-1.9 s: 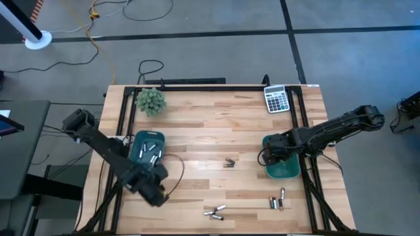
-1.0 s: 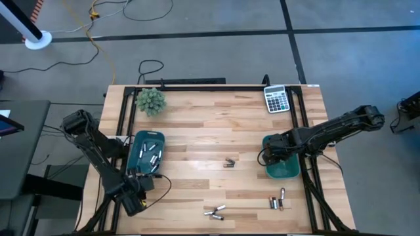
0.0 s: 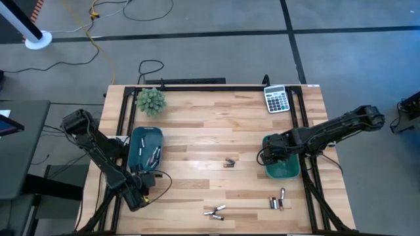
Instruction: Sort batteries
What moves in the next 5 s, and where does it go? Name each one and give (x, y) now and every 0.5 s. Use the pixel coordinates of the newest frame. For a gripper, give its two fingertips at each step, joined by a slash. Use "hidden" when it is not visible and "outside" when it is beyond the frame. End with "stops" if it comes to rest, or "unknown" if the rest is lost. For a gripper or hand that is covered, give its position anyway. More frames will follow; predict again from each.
black and copper battery: hidden hidden hidden hidden hidden hidden (270, 153) (274, 154) (277, 154) (280, 156) hidden
robot's left gripper: (148, 185)/(149, 191) (148, 193)/(149, 194) (148, 195)/(148, 197) (153, 187)/(153, 189) (195, 156)/(196, 158) (248, 154)/(248, 155) (268, 154)/(268, 155) (271, 153)/(271, 155) (269, 150)/(271, 155) (261, 144)/(262, 150) (239, 147)/(241, 153)
robot's right gripper: (270, 161)/(276, 159) (269, 161)/(274, 159) (268, 161)/(273, 159) (270, 158)/(275, 156) (280, 149)/(283, 147) (280, 137)/(281, 132) (281, 135)/(281, 130) (280, 135)/(281, 130) (280, 136)/(280, 130) (280, 136)/(281, 131) (264, 144)/(265, 139)

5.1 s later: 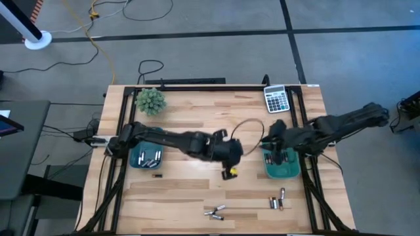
robot's left gripper: (235, 152)/(237, 158) (210, 165)/(212, 171) (189, 170)/(191, 175) (185, 170)/(186, 175) (184, 169)/(186, 174) (185, 168)/(186, 174) (188, 168)/(189, 173) (192, 163)/(193, 168) (196, 166)/(196, 172) (200, 169)/(200, 176) (214, 193)/(215, 200)
robot's right gripper: (259, 147)/(260, 141) (239, 158)/(241, 153) (230, 156)/(233, 150) (226, 159)/(230, 152) (229, 163)/(233, 156) (231, 155)/(232, 155) (259, 152)/(259, 151) (278, 158)/(278, 157) (277, 161)/(281, 158) (276, 164)/(282, 160) (277, 167)/(282, 162)

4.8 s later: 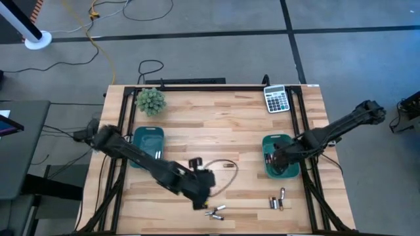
robot's left gripper: (210, 181)/(210, 187) (213, 209)/(214, 215) (208, 208)/(210, 214) (207, 210)/(208, 216) (203, 212)/(203, 214) (187, 183)/(187, 184) (158, 153)/(159, 154) (149, 148)/(150, 149) (148, 145)/(151, 149) (151, 139)/(154, 143) (152, 137)/(154, 140)
robot's right gripper: (277, 166)/(282, 162) (277, 167)/(282, 162) (276, 167)/(281, 163) (276, 167)/(280, 163) (275, 167)/(280, 163) (271, 167)/(275, 163) (268, 166)/(274, 163) (265, 166)/(271, 164) (265, 166)/(270, 165) (269, 160)/(275, 159) (255, 171)/(259, 169)

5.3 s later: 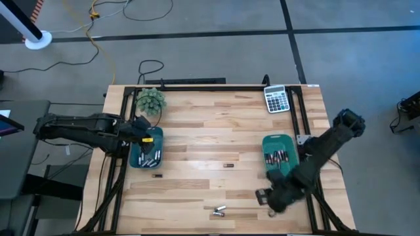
robot's left gripper: (152, 136)/(155, 140) (152, 136)/(155, 140) (153, 139)/(156, 142) (155, 139)/(158, 142) (155, 139)/(158, 142) (155, 139)/(157, 142) (155, 139)/(157, 142) (155, 139)/(157, 142) (156, 138)/(158, 142) (165, 133)/(167, 138) (193, 159)/(195, 165)
robot's right gripper: (267, 199)/(273, 198) (278, 208)/(283, 206) (279, 209)/(284, 207) (280, 205)/(281, 205) (291, 203)/(291, 203) (289, 168)/(289, 168) (276, 162)/(276, 162) (274, 162)/(274, 162) (274, 165)/(276, 164) (275, 159)/(280, 157) (279, 157)/(284, 155)

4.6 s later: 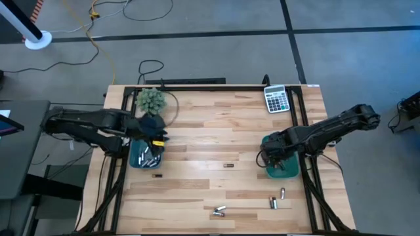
robot's left gripper: (168, 134)/(170, 139) (198, 165)/(199, 171) (224, 195)/(224, 201) (223, 204)/(224, 210) (219, 204)/(220, 206) (221, 187)/(222, 189) (192, 168)/(193, 170) (162, 154)/(163, 155) (147, 147)/(148, 148) stops
robot's right gripper: (276, 158)/(281, 156) (281, 158)/(286, 156) (286, 164)/(290, 161) (288, 170)/(291, 166) (289, 169)/(293, 166) (281, 168)/(283, 164) (249, 167)/(251, 163) (228, 168)/(230, 163) (228, 165)/(229, 160) (229, 169)/(230, 164) (230, 170)/(230, 170)

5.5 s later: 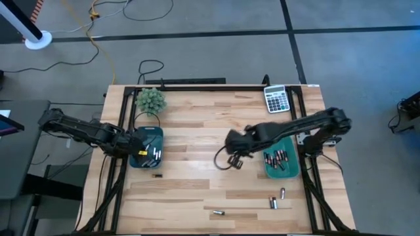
robot's left gripper: (146, 149)/(148, 153) (154, 148)/(155, 152) (169, 154)/(171, 158) (178, 168)/(180, 173) (177, 180)/(179, 184) (166, 185)/(167, 190) (159, 178)/(159, 183) (159, 176)/(159, 181) (161, 173)/(161, 178) (159, 180)/(159, 182) (173, 190)/(173, 192)
robot's right gripper: (235, 150)/(235, 150) (263, 142)/(263, 142) (279, 155)/(279, 155) (278, 157)/(280, 156) (276, 156)/(281, 154) (272, 152)/(276, 149) (267, 160)/(270, 158) stops

